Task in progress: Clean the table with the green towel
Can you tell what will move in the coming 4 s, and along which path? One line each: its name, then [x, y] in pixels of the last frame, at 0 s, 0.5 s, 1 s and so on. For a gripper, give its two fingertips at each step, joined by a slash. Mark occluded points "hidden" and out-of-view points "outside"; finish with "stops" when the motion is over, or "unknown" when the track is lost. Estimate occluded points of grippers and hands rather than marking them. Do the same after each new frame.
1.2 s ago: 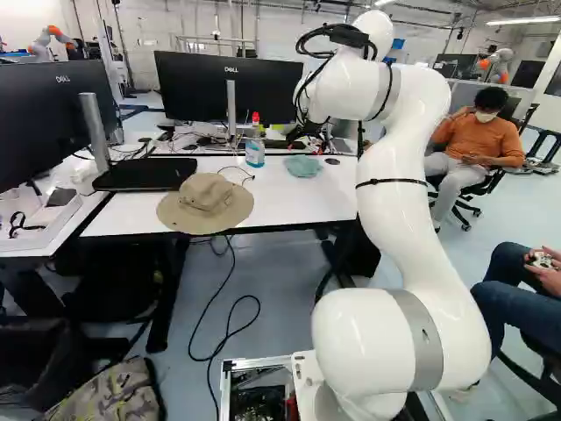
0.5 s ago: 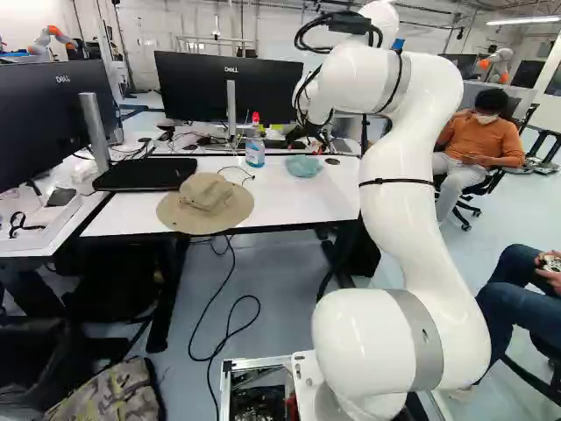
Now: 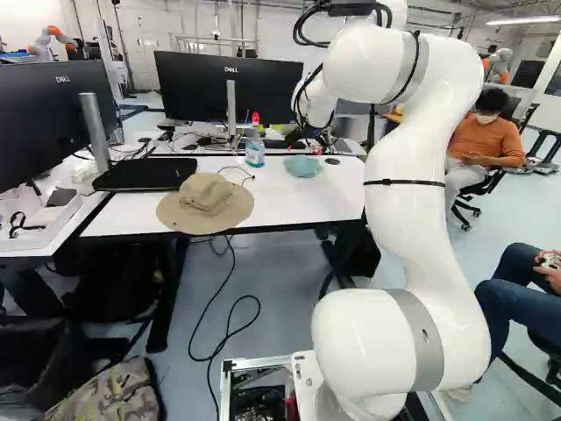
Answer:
robot's right gripper: [290, 151]/[317, 154] [289, 153]/[317, 155] [288, 157]/[318, 160] [288, 165]/[320, 167] [288, 175]/[322, 176] [288, 184]/[324, 184] [288, 190]/[325, 190] stops

